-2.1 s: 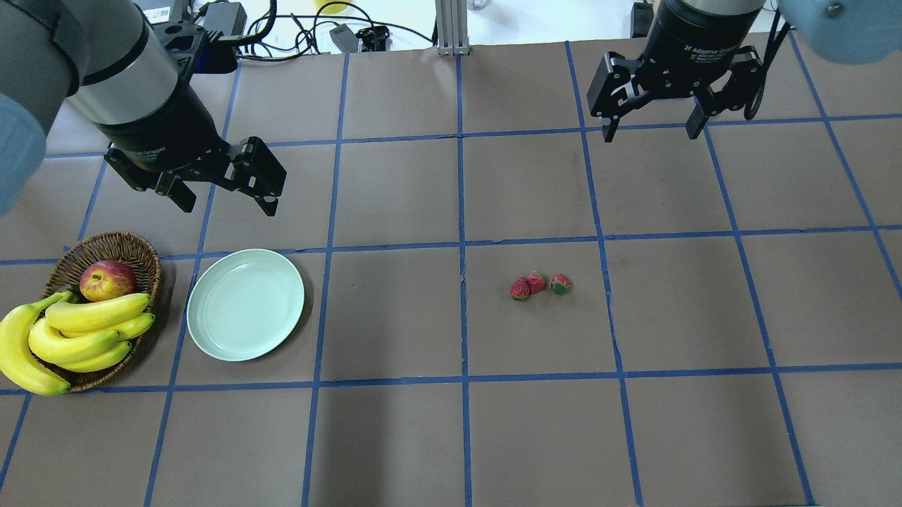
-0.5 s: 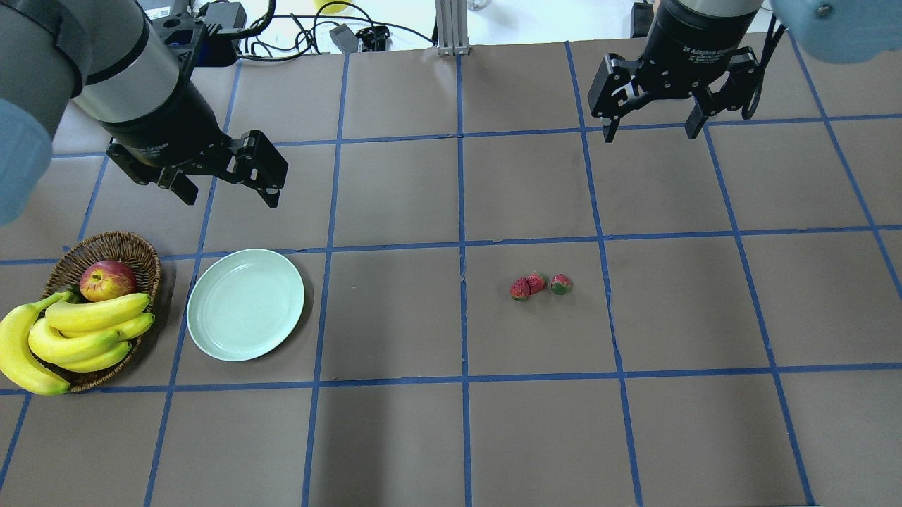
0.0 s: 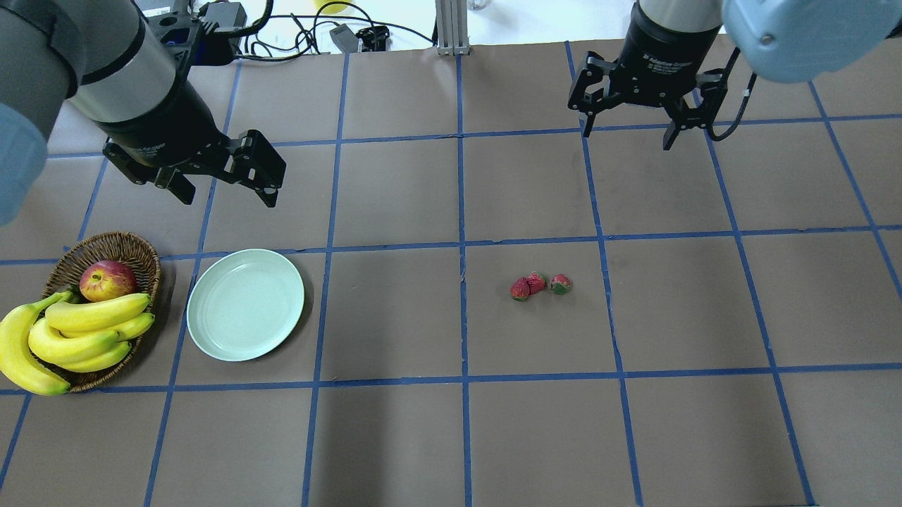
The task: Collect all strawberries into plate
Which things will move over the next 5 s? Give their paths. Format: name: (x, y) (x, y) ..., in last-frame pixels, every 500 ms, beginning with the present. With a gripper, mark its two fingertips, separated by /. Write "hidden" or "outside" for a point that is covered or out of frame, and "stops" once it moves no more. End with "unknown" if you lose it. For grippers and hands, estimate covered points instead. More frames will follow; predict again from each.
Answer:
red strawberry: (520, 289) (520, 289) (520, 289) (520, 289) (520, 289) (520, 289) (516, 283) (504, 272) (457, 266) (413, 266) (398, 264)
robot's left gripper: (193, 196)/(270, 199) (197, 199)/(272, 202) (201, 208)/(275, 211) (205, 210)/(278, 212) (208, 204)/(280, 206) (200, 196)/(273, 198) stops
robot's right gripper: (591, 133)/(664, 143) (526, 162)/(585, 184) (494, 217)/(541, 247) (497, 254)/(535, 290) (497, 270)/(531, 302) (504, 275)/(536, 304) (511, 285)/(526, 298) (501, 268)/(514, 281) (440, 267)/(453, 280) (395, 264)/(408, 276) (393, 262)/(411, 280)

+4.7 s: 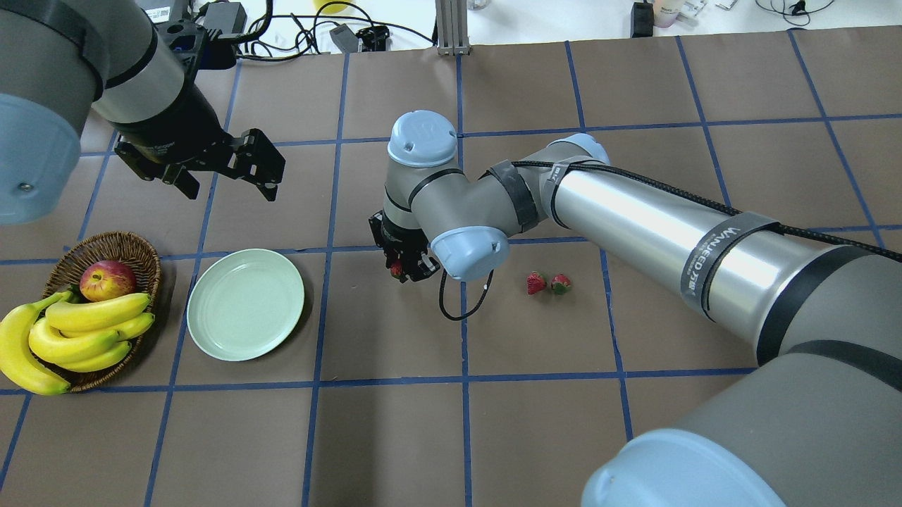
red strawberry: (536, 283) (536, 283) (536, 283) (536, 283) (536, 283) (536, 283) (536, 283) (537, 284) (532, 278) (504, 277) (461, 288)
robot's right gripper: (394, 265)/(406, 277) (391, 259)/(415, 283) (399, 243)/(434, 276) (456, 236)/(494, 267) (518, 259)/(553, 293) (523, 269)/(557, 300) (524, 274)/(555, 302) (531, 284)/(545, 297) (523, 273)/(534, 283) (457, 269)/(468, 281) (399, 280)/(408, 293)

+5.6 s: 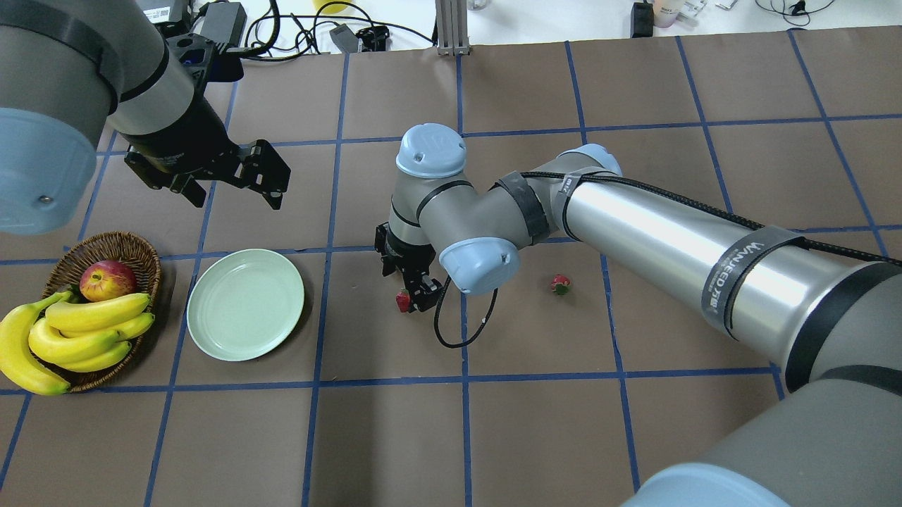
red strawberry: (561, 284) (561, 284) (561, 284) (561, 284) (562, 284) (562, 283) (511, 275) (446, 265) (439, 269) (442, 276) (443, 279)
robot's left gripper: (204, 200)/(275, 202) (204, 200)/(275, 202) (204, 200)/(275, 202) (204, 200)/(275, 202) (204, 201)/(275, 202) (205, 204)/(276, 205) (207, 205)/(277, 206) (207, 205)/(277, 207) (207, 207)/(277, 208) (208, 211)/(278, 213) (211, 218)/(280, 219)
robot's right gripper: (392, 274)/(414, 306) (420, 255)/(458, 287) (508, 261)/(559, 277) (549, 279)/(599, 289) (541, 278)/(587, 288) (553, 280)/(572, 285) (516, 261)/(532, 268) (438, 258)/(452, 268) (425, 267)/(438, 278) (418, 262)/(448, 286) (435, 242)/(471, 266)

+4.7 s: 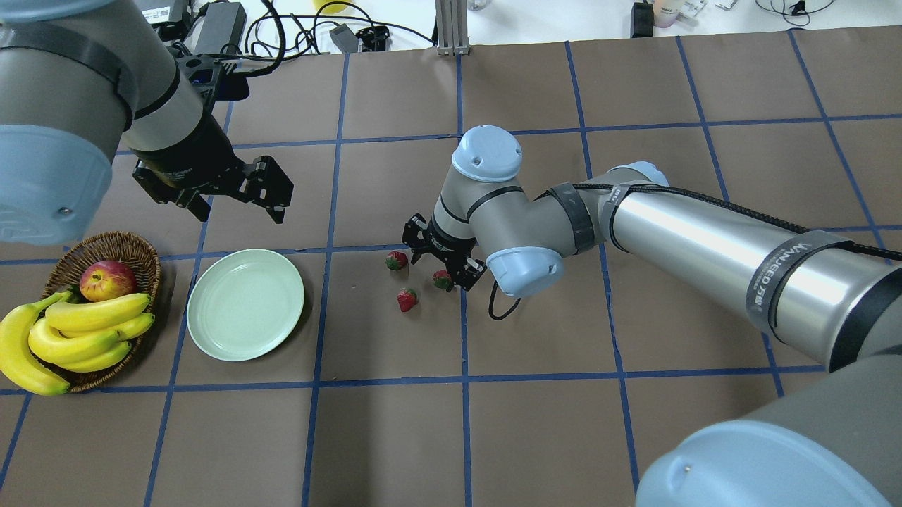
red strawberry: (397, 261) (397, 261) (397, 261) (397, 261) (397, 261) (397, 261) (397, 261) (394, 258) (378, 248) (313, 263) (248, 278)
robot's left gripper: (208, 214)/(278, 215) (215, 212)/(284, 212) (244, 212)/(306, 202) (290, 226)/(344, 209) (333, 252)/(382, 234) (360, 269)/(408, 254) (370, 268)/(414, 253) (386, 255)/(403, 250) (346, 241)/(362, 238) (250, 246)/(268, 244) (212, 271)/(231, 270)
robot's right gripper: (419, 260)/(450, 285) (455, 226)/(494, 249) (529, 177)/(580, 194) (548, 119)/(623, 126) (577, 125)/(654, 116) (605, 115)/(683, 108) (612, 112)/(690, 106) (615, 112)/(694, 106) stops

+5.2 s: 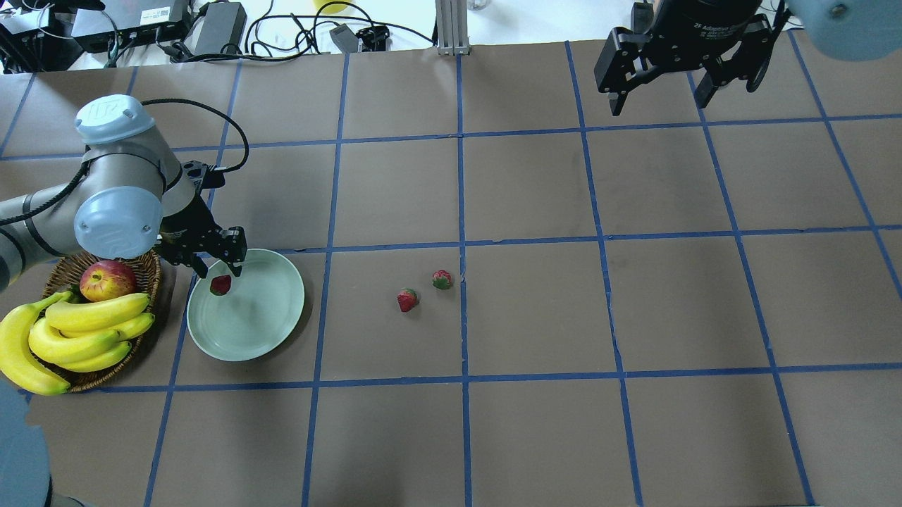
red strawberry: (407, 300) (407, 300) (407, 300) (407, 300) (407, 300) (406, 300) (399, 293) (349, 269) (271, 257) (250, 273) (228, 289)
robot's left gripper: (205, 273)/(233, 271) (205, 257)/(257, 255) (272, 254)/(325, 249) (334, 271)/(387, 265) (361, 292)/(411, 285) (377, 299)/(420, 293) (390, 291)/(407, 289) (329, 239)/(347, 237) (253, 255)/(271, 256) (230, 280)/(249, 281) (223, 259)/(274, 260)

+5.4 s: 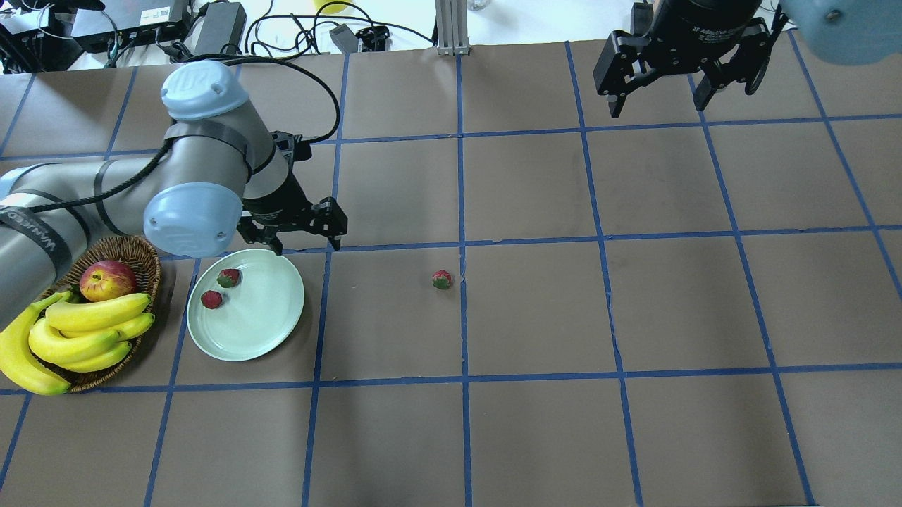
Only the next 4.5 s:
red strawberry: (443, 279) (443, 279) (443, 279) (443, 279) (415, 256) (354, 248) (245, 266) (242, 307) (240, 335) (240, 335)
robot's left gripper: (275, 250)/(328, 246) (368, 261)/(418, 247) (407, 280)/(454, 263) (417, 286)/(451, 273) (405, 258)/(422, 253) (304, 229)/(324, 226) (231, 266)/(250, 264) (212, 270)/(255, 265) (191, 213)/(249, 206) (188, 184)/(257, 186)

